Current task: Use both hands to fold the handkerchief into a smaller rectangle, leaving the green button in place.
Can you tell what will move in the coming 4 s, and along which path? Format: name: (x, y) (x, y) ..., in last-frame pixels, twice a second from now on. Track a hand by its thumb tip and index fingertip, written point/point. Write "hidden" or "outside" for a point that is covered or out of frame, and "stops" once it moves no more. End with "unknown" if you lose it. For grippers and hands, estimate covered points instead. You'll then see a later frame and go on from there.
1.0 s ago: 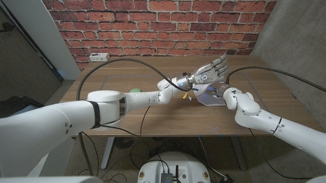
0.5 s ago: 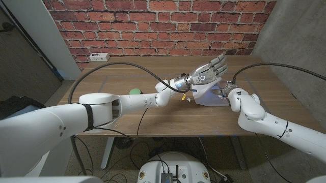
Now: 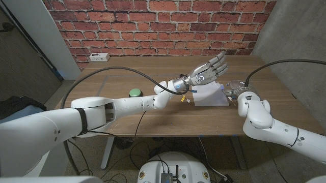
left hand: (218, 77)/(227, 68) (216, 74)/(224, 65) (209, 68)/(217, 57) (199, 63)/(207, 49) (194, 57)/(197, 45) (189, 56)/(190, 44) (184, 54)/(185, 47) (179, 56)/(180, 51) (175, 57)/(178, 53)
right hand: (223, 90)/(227, 84) (231, 90)/(237, 84) (231, 88)/(238, 82) (228, 84)/(232, 79) (227, 82)/(230, 77) (225, 78)/(227, 73) (223, 74)/(224, 70) (222, 76)/(221, 68) (221, 77)/(219, 68)

